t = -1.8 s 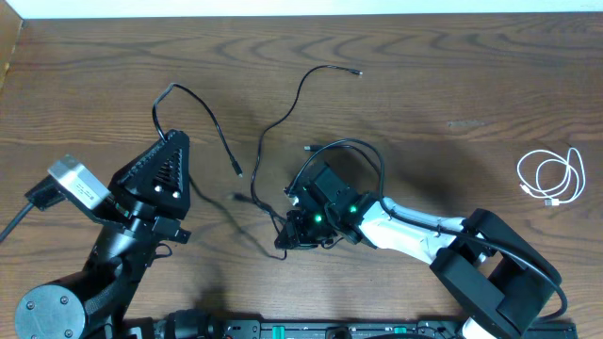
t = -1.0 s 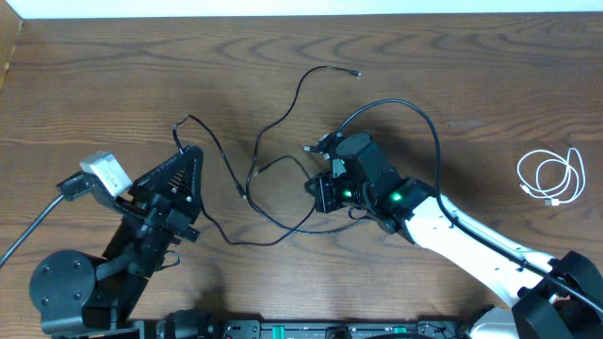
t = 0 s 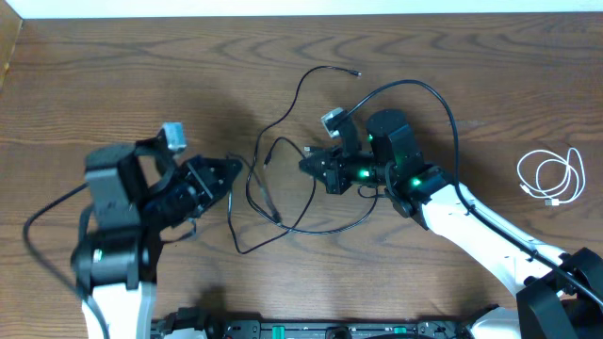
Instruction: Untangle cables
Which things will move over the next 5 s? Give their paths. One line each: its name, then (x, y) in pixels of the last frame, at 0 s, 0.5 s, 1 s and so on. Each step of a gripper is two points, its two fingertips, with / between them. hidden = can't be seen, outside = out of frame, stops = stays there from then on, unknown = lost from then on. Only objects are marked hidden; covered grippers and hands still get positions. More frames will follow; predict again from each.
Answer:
short black cable: (269, 191) (285, 205) (296, 206) (302, 198) (309, 199) (311, 176) (313, 181) (313, 179) stops
robot's left gripper: (241, 163)/(241, 162) (281, 160)/(281, 160) (290, 164)/(290, 163) (290, 164)/(290, 163) (285, 163)/(286, 162) (289, 171)/(290, 170) (287, 184)/(288, 182) (287, 183)/(288, 182) (279, 179)/(280, 178) stops
robot's right gripper: (299, 166)/(299, 166) (291, 182)/(291, 182) (287, 190)/(287, 189) (285, 191)/(288, 188) (294, 200)/(303, 196) (311, 200)/(333, 195) (319, 201)/(344, 198) (306, 217)/(328, 206) (302, 216)/(324, 193) (299, 215)/(323, 183) (301, 214)/(324, 182)

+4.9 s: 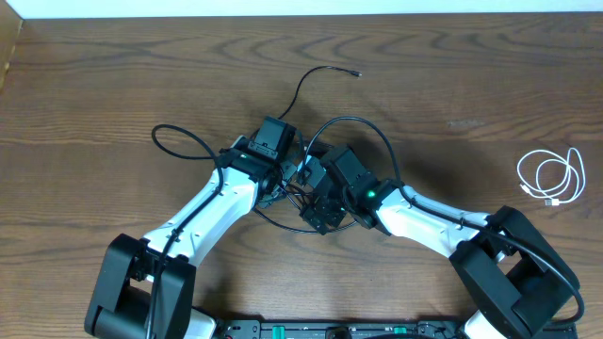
short black cable: (311, 175) (311, 172) (310, 169) (310, 167) (309, 167) (307, 165) (302, 127) (347, 89) (411, 91) (441, 117) (464, 132)
robot's left gripper: (276, 179)/(277, 178) (276, 177)/(277, 175) (276, 176)/(277, 174) (259, 181)/(287, 155) (221, 174)/(261, 148) (210, 195)/(252, 171) stops
robot's right gripper: (301, 215)/(324, 182) (303, 212)/(319, 188) (310, 199)/(310, 199) (311, 199)/(311, 199) (310, 198)/(310, 198) (310, 197)/(310, 197) (296, 156)/(296, 156) (347, 97)/(347, 97) (407, 116)/(407, 116) (430, 141)/(430, 141) (449, 157)/(449, 157)

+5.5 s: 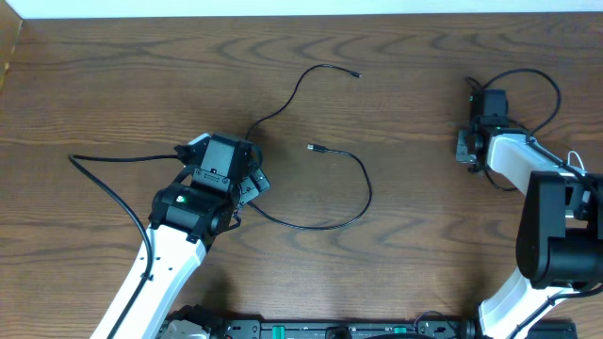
short black cable: (497, 139) (492, 137) (487, 131) (484, 125) (485, 122) (492, 125) stops
robot's right gripper: (481, 150)/(483, 150) (460, 149)/(503, 155) (428, 147)/(461, 151) (425, 141)/(428, 141) (423, 148)/(423, 148) (454, 147)/(459, 147) (401, 154)/(411, 152) (352, 157)/(352, 157) (325, 63)/(325, 63) (330, 60)/(334, 58) (339, 68)/(352, 63)

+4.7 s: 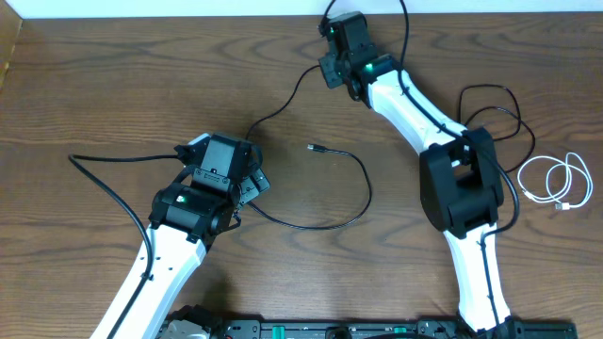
long black cable: (303, 158) (304, 158) (309, 158) (304, 168) (293, 180) (281, 192) (280, 193) (276, 195) (273, 197) (271, 203) (292, 181)
robot's right gripper: (335, 59)/(340, 57) (339, 72)/(356, 67) (358, 94)/(358, 94) (362, 138)/(362, 138) (329, 168)/(341, 164) (321, 173)/(350, 154) (316, 175)/(335, 148) (303, 185)/(318, 156) (302, 175)/(312, 156) (311, 161)/(311, 161) (345, 146)/(345, 146)

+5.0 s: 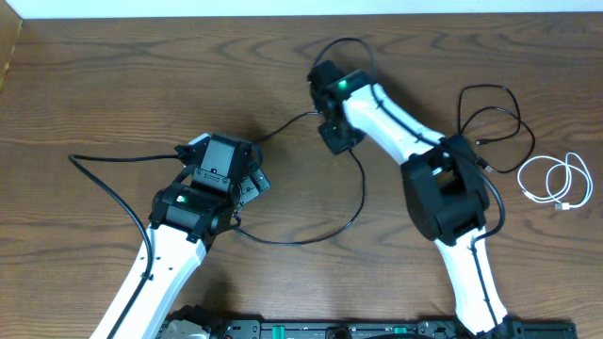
long black cable: (294, 180) (303, 181) (308, 179) (300, 189) (291, 200) (293, 204) (296, 208) (298, 213) (380, 154) (412, 166) (419, 169)
robot's right gripper: (346, 146)/(346, 146) (352, 157)/(352, 157) (357, 134)/(357, 134) (351, 139)/(351, 139) (330, 150)/(330, 150) (315, 163)/(315, 163) (317, 167)/(317, 167) (340, 157)/(340, 157) (445, 113)/(445, 113) (446, 123)/(501, 126) (443, 132)/(497, 134)

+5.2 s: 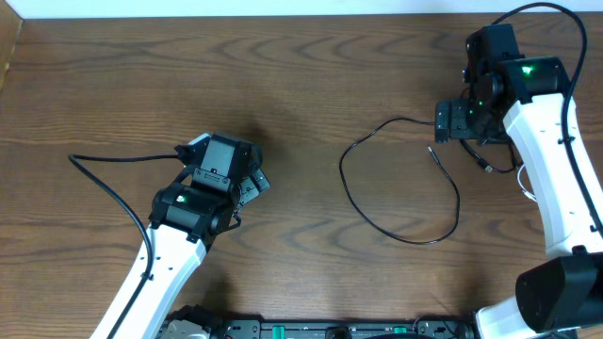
robot's right gripper: (443, 132)/(497, 134) (445, 130)/(500, 133) (499, 141)/(571, 149) (546, 216)/outside (535, 275)/outside (533, 319)/outside (567, 268)/outside (523, 190)/(588, 186) (464, 177)/(518, 176) (443, 188)/(492, 189) (445, 187)/(493, 189)

